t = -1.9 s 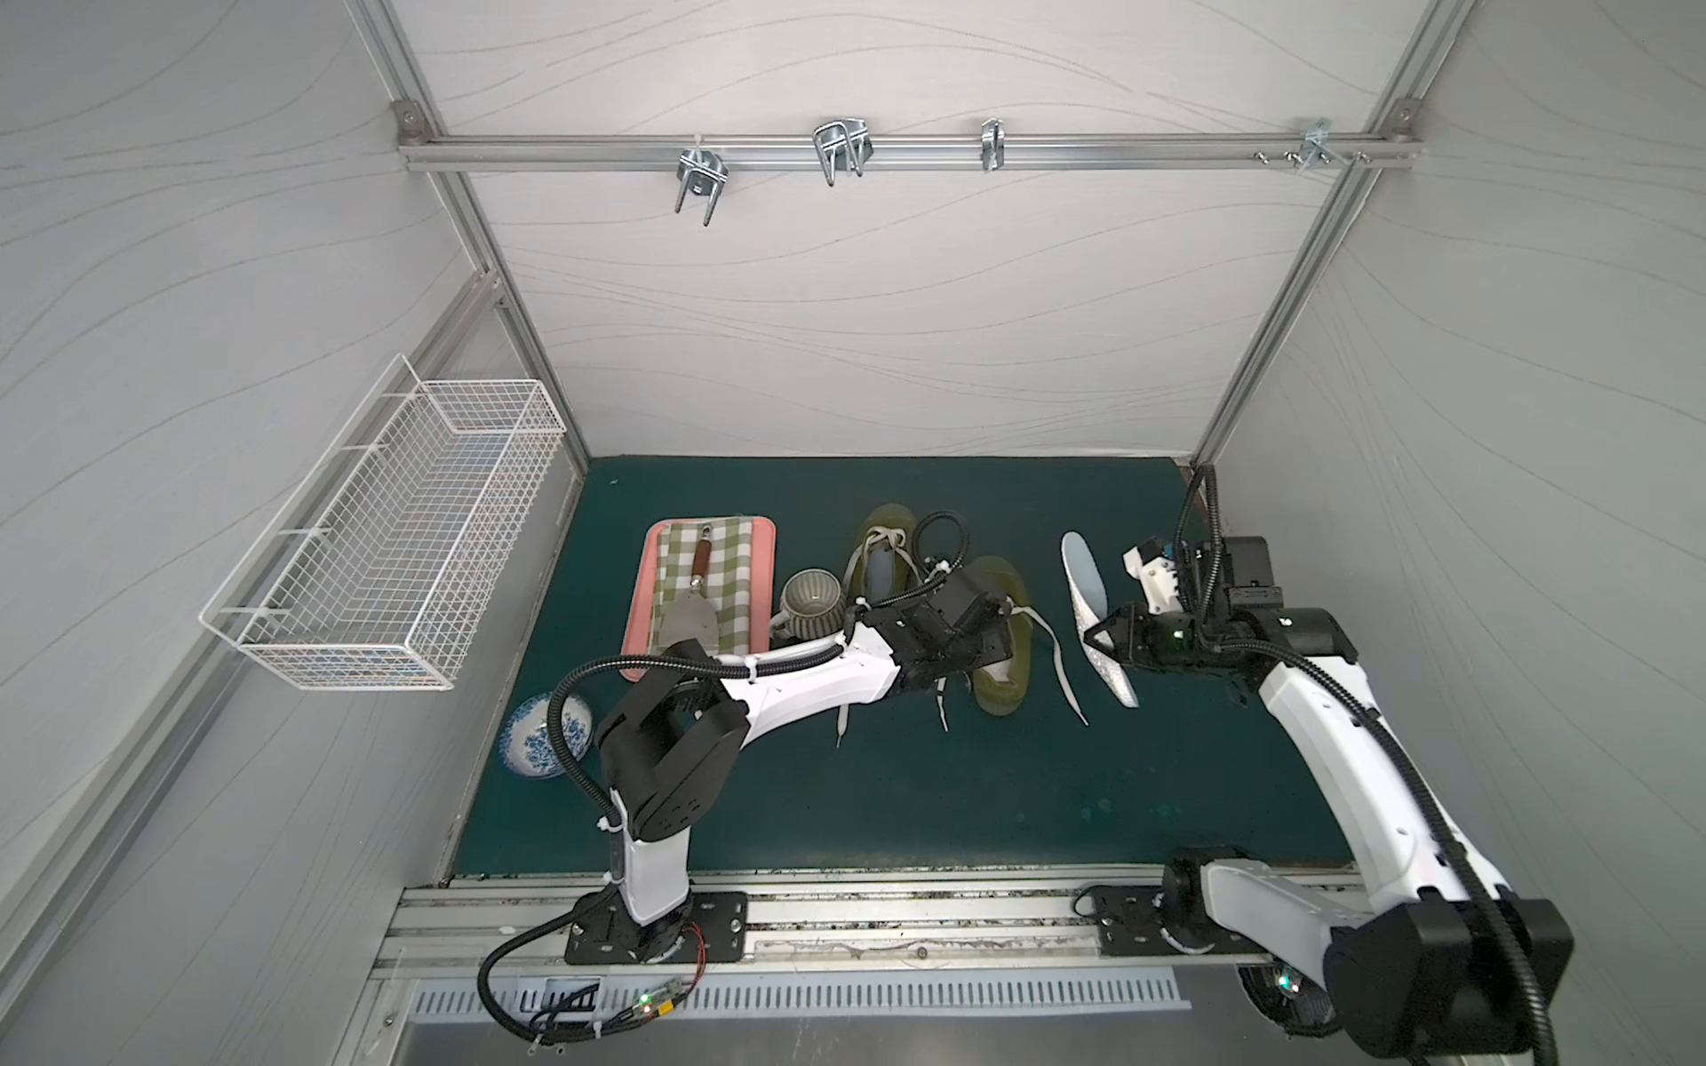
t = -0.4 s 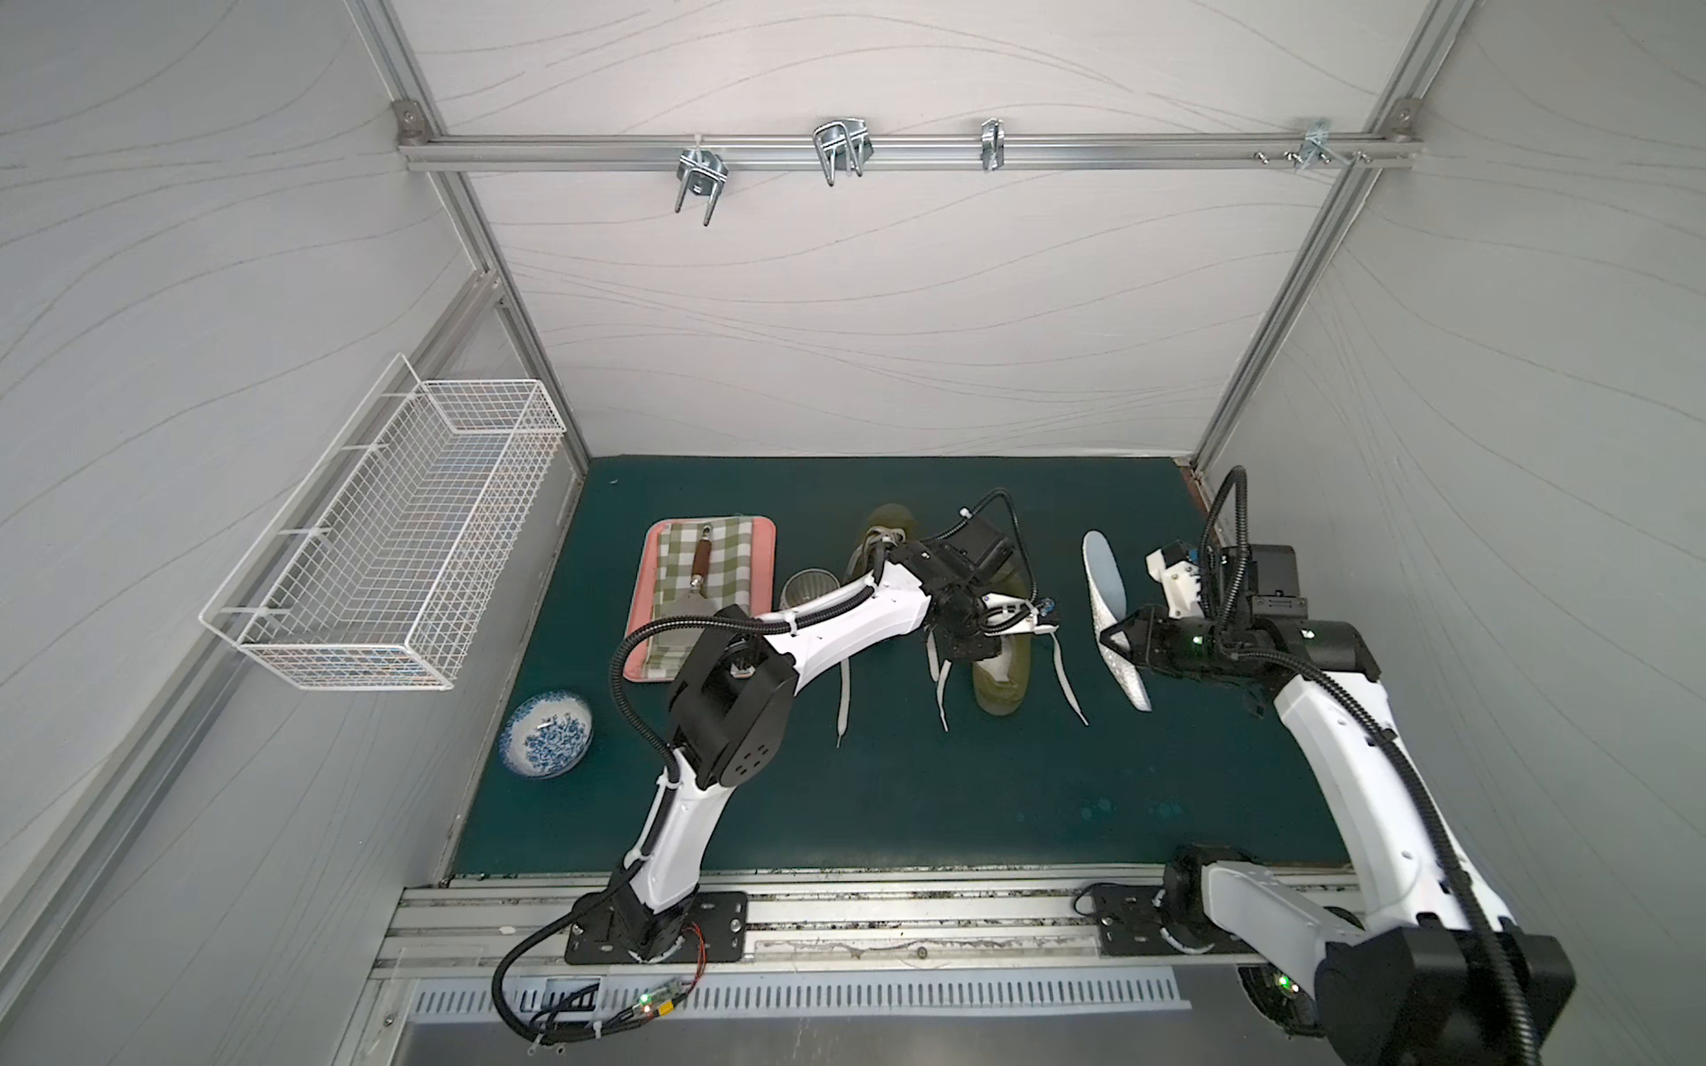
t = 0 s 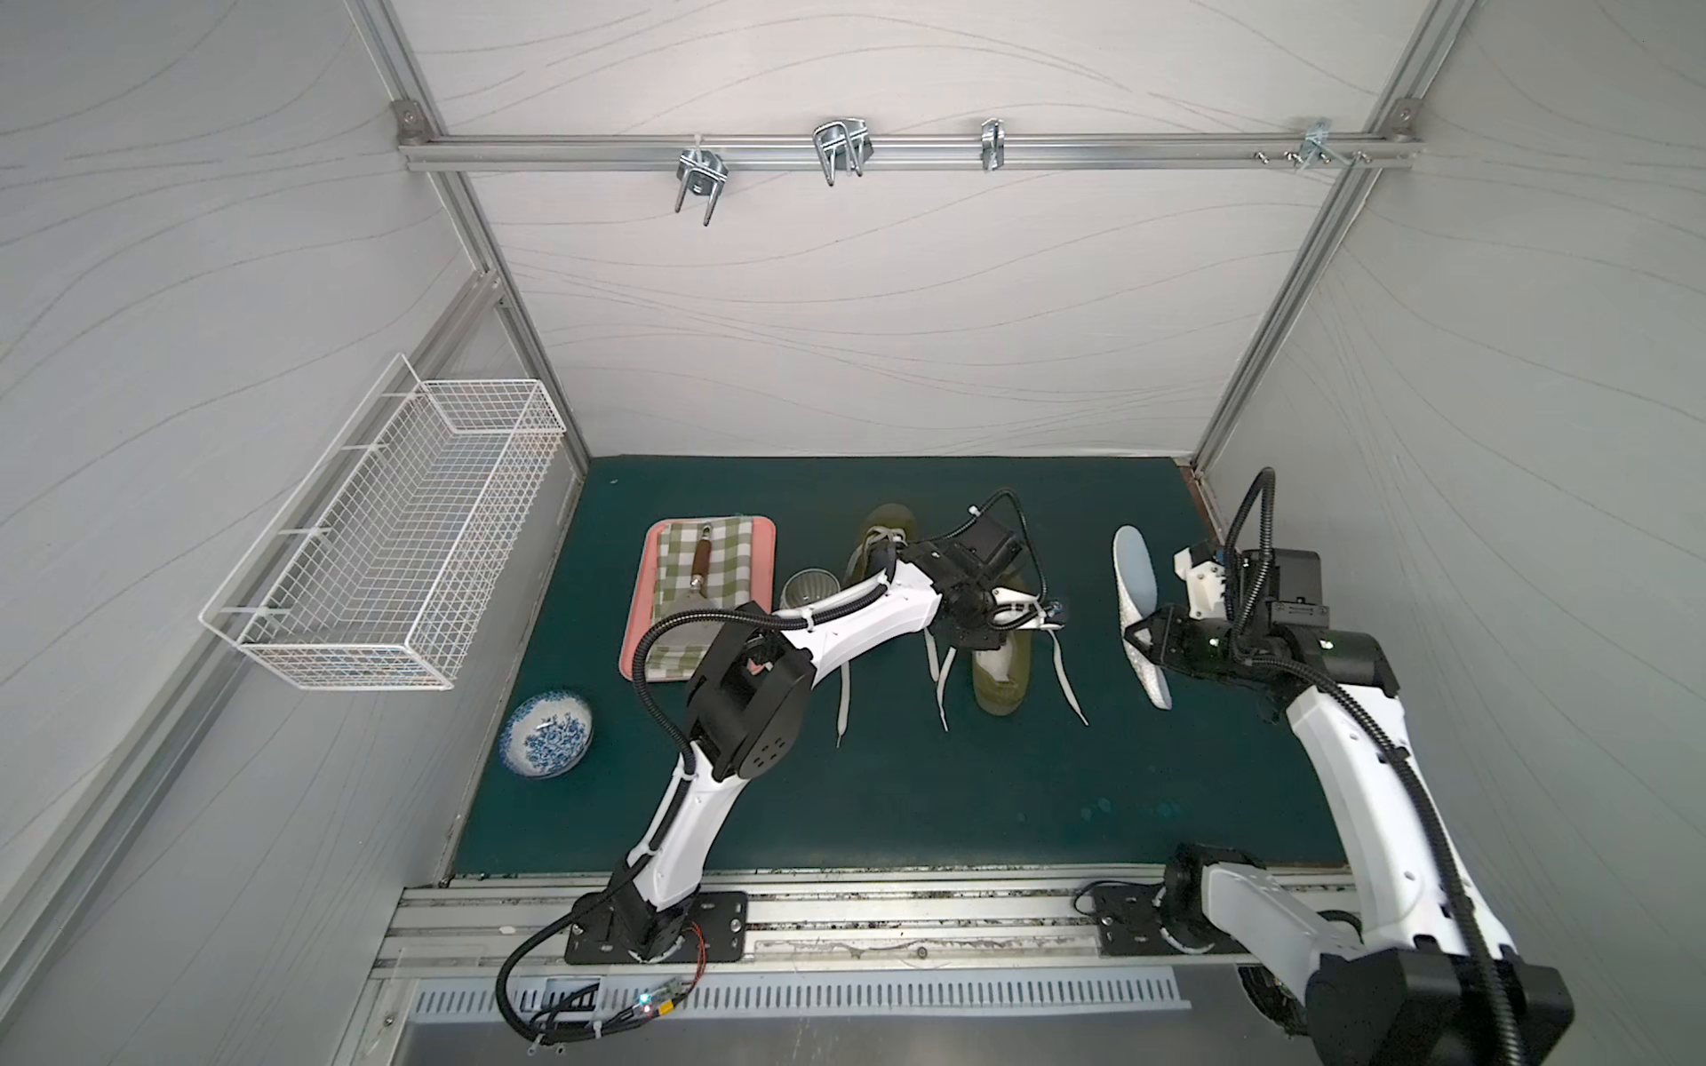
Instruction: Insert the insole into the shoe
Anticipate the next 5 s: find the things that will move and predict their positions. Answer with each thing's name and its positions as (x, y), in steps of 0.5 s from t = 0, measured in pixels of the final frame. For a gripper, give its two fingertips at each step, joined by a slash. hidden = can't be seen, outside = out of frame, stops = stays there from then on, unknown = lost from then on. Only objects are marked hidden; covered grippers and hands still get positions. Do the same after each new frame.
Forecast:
light blue and white insole: (1141, 616) (1141, 616) (1138, 616) (1135, 616) (1133, 618) (1133, 618) (1133, 618) (1122, 624) (1099, 626) (1090, 639) (1085, 652)
olive green shoe with white laces: (1000, 634) (1000, 634) (1000, 634) (997, 640) (989, 653) (994, 666) (994, 666) (996, 670) (994, 661) stops
right gripper: (1125, 632)/(1130, 640) (1125, 632)/(1130, 640) (1122, 632)/(1127, 640) (1119, 632)/(1124, 640) (1117, 632)/(1122, 640) (1117, 632)/(1122, 640) (1117, 632)/(1122, 640) (1107, 637)/(1113, 645) (1089, 643)/(1095, 651) (1084, 657)/(1090, 665) (1080, 667)/(1085, 675)

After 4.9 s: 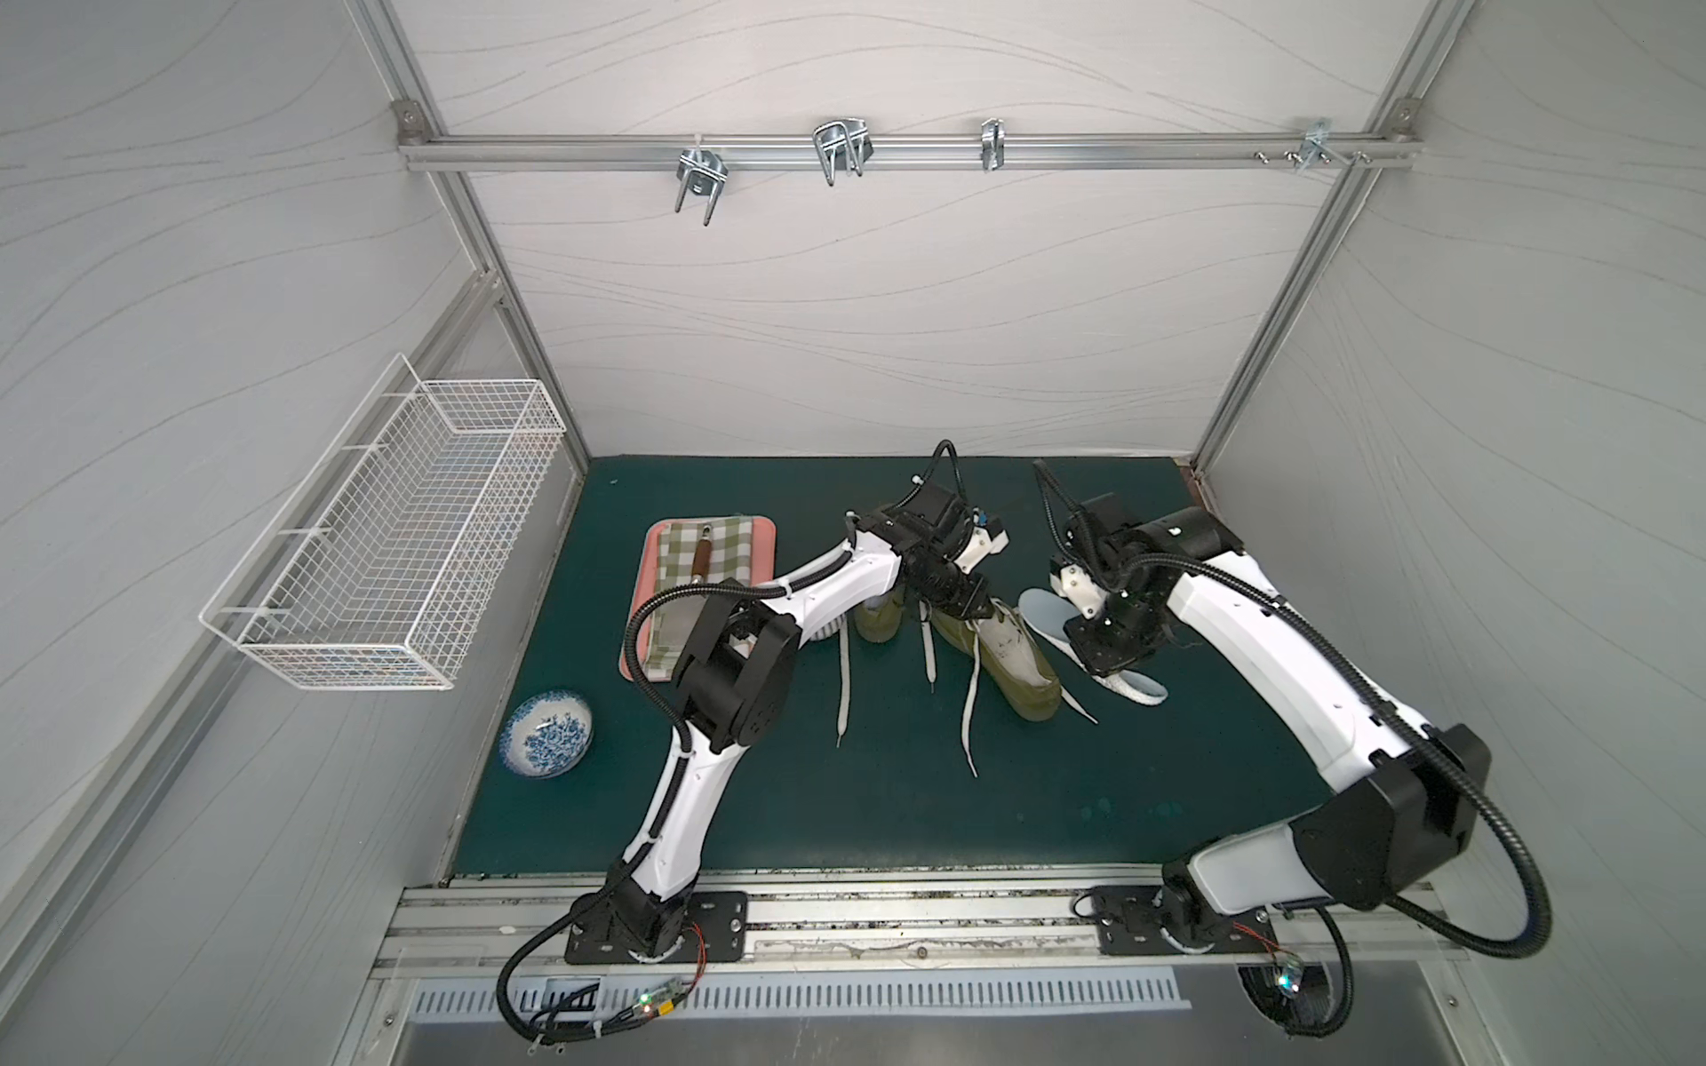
light blue and white insole: (1088, 648) (1077, 670) (1070, 681) (1065, 678) (1061, 677) (1063, 675) (1059, 671) stops
right gripper: (1082, 664)/(1088, 672) (1068, 683)/(1074, 691) (1060, 692)/(1065, 700) (1055, 689)/(1061, 697) stops

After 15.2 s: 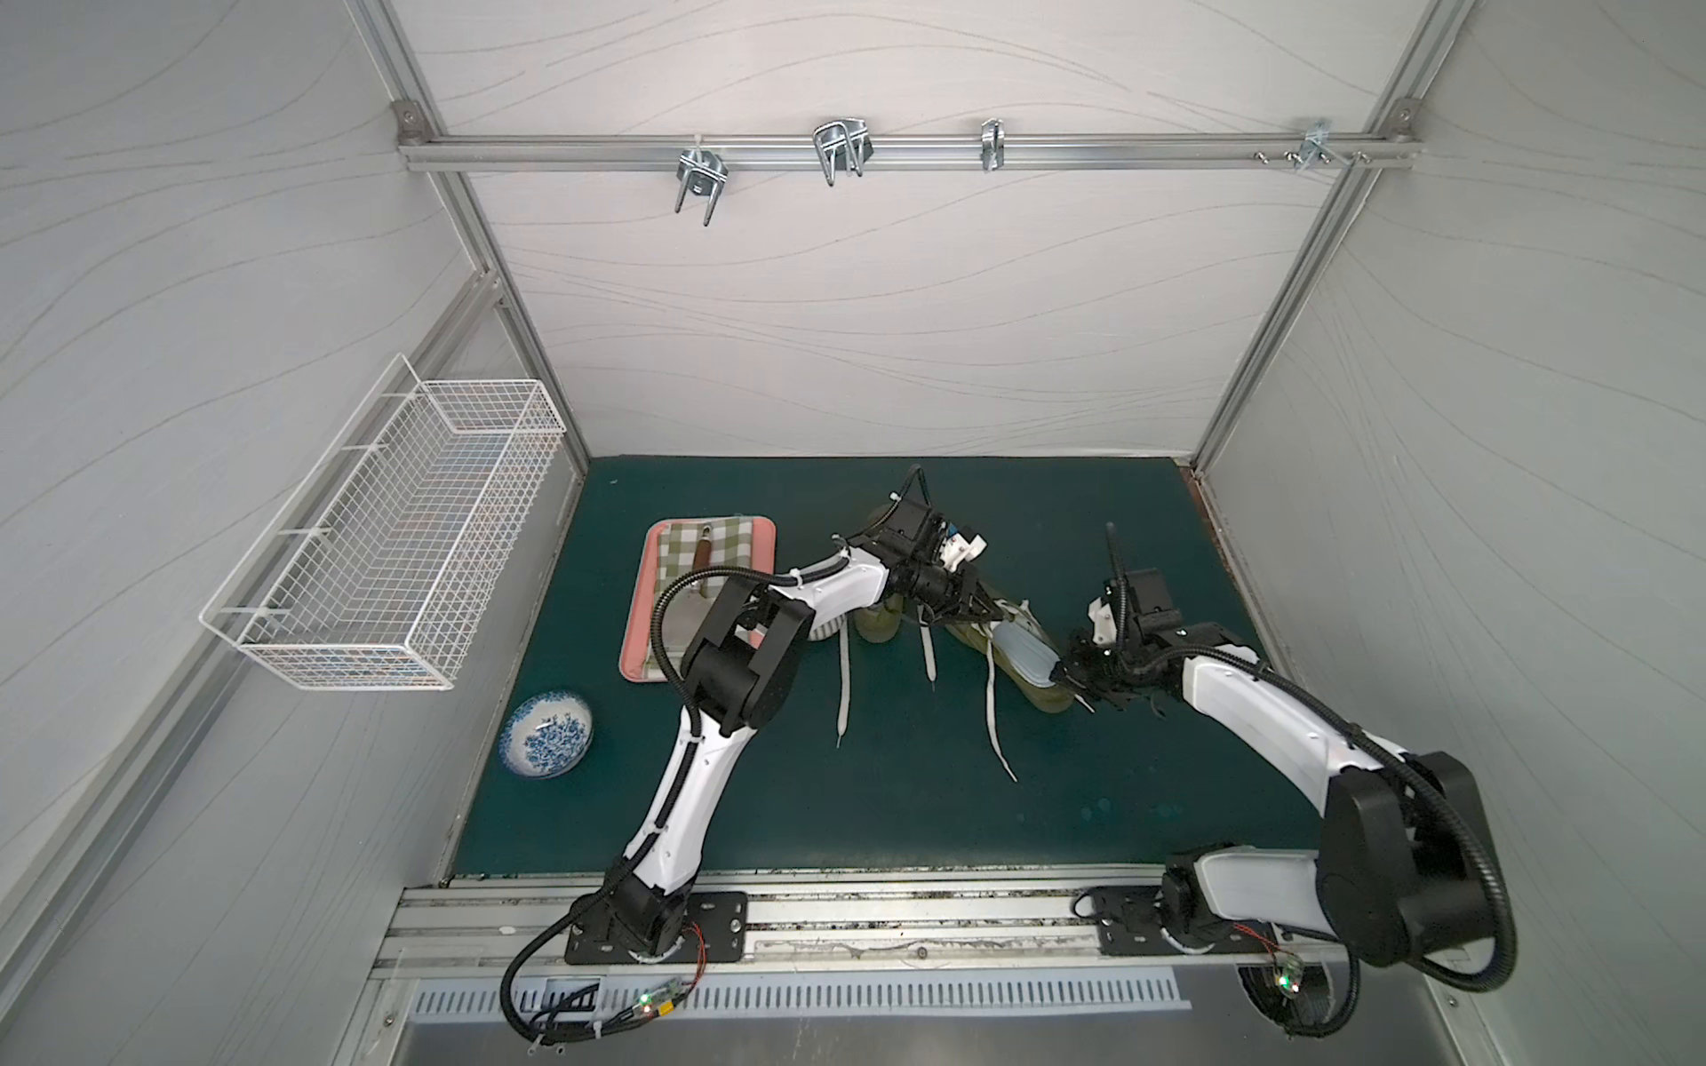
right gripper: (1053, 672)/(1058, 680) (1042, 664)/(1048, 672) (1044, 660)/(1049, 668) (1048, 655)/(1053, 663) (1034, 655)/(1040, 661) (1021, 650)/(1028, 656) (1022, 645)/(1029, 650) (1036, 650)/(1044, 656) (1044, 659)/(1052, 664) (1029, 661)/(1037, 666) (1027, 650)/(1035, 655)

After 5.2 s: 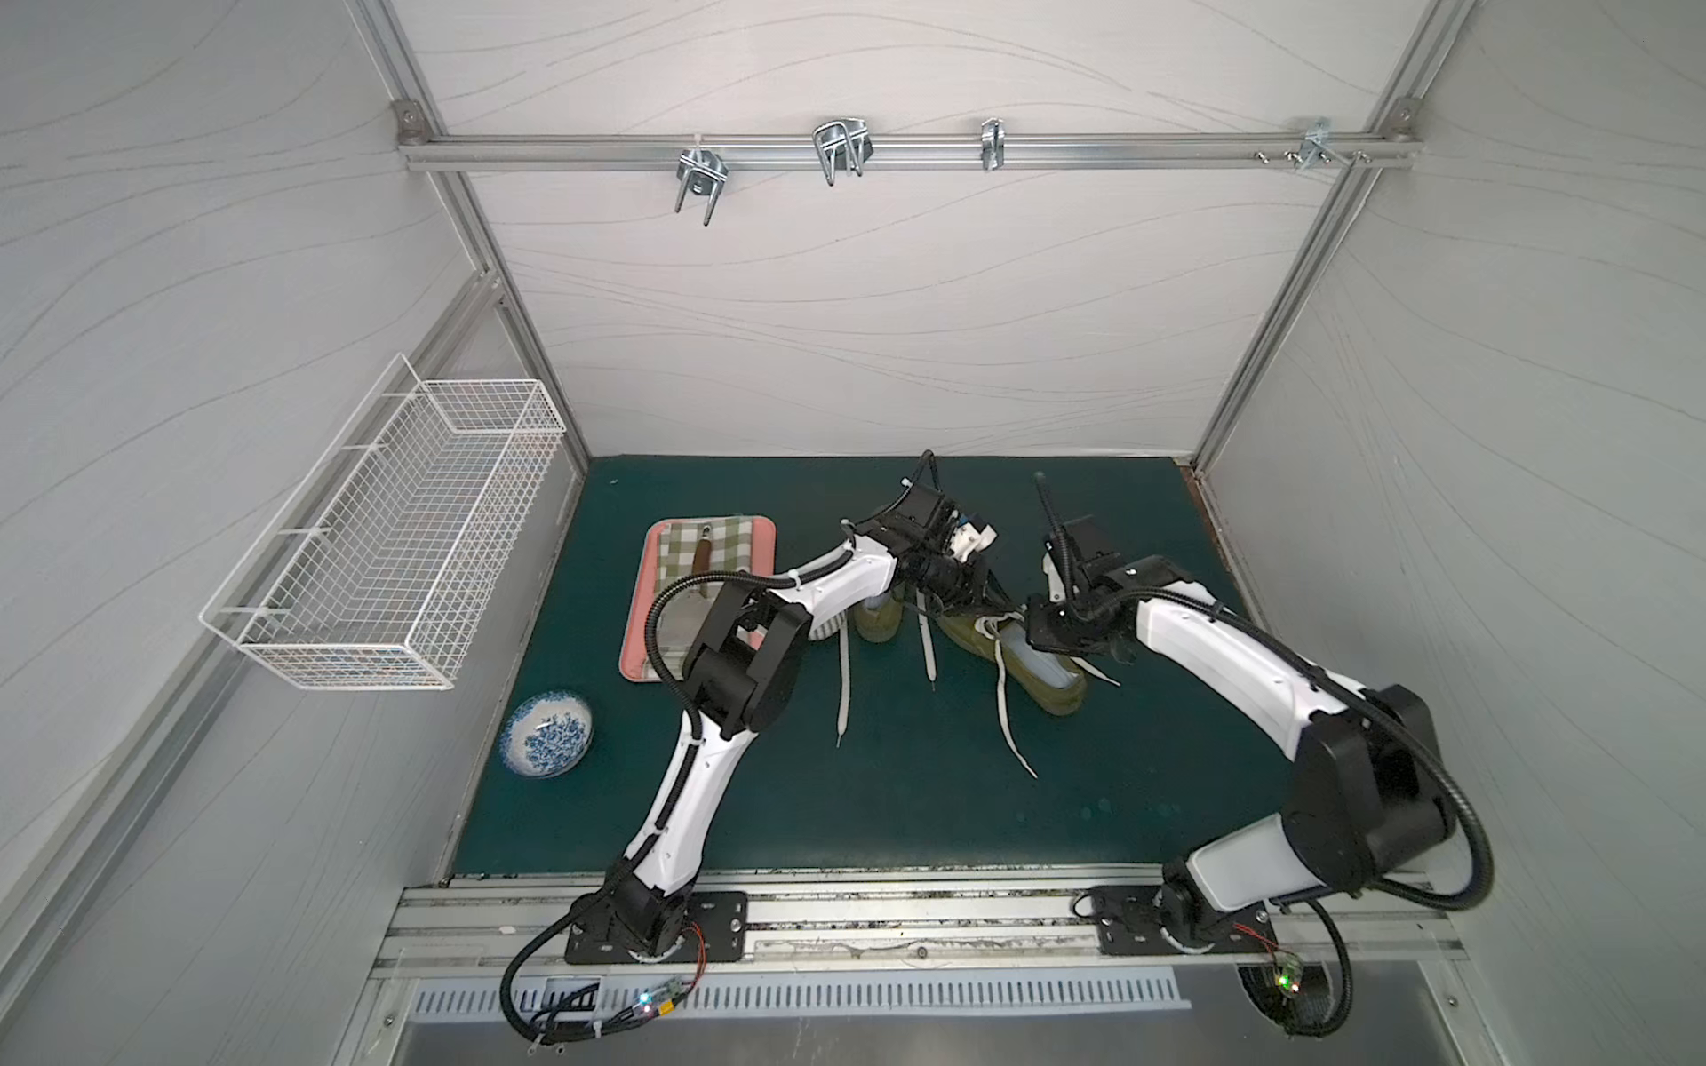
left gripper: (994, 613)/(1008, 600) (979, 586)/(992, 571) (914, 585)/(934, 571) (871, 548)/(896, 541) (860, 542)/(885, 537) (863, 548)/(889, 543) (869, 560)/(896, 554) stops

